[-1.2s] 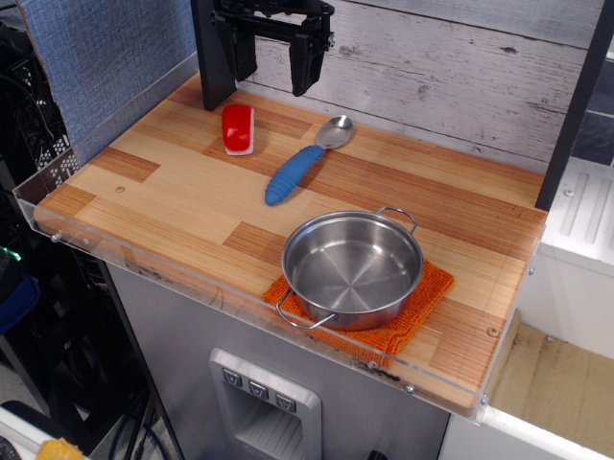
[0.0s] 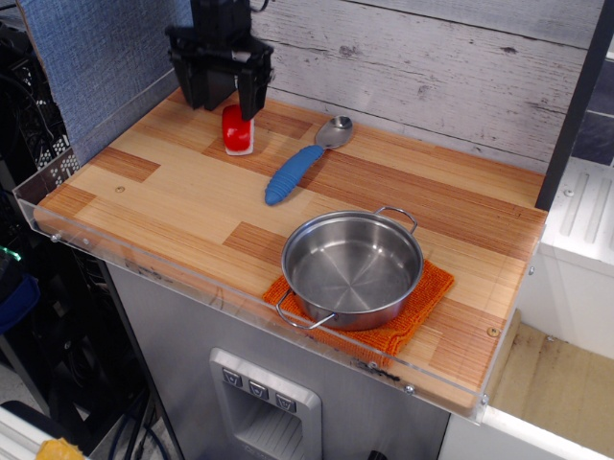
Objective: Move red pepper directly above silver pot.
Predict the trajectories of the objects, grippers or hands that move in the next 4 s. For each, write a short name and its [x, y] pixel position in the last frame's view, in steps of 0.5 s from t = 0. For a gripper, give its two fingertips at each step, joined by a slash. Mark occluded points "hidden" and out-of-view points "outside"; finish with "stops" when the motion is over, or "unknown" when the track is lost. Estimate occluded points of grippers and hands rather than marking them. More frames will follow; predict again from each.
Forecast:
red and white toy sushi: [238, 129] [238, 129] [241, 130] [266, 116] [329, 110] [388, 153] [412, 195] stops
black robot gripper: [195, 106]/[248, 118] [209, 121]/[258, 130] [220, 124]/[260, 131] [248, 111]/[286, 116] [311, 105]/[352, 109] [369, 148]/[412, 156] [391, 190]/[436, 199] [386, 188]/[444, 202] [388, 168]/[456, 183]

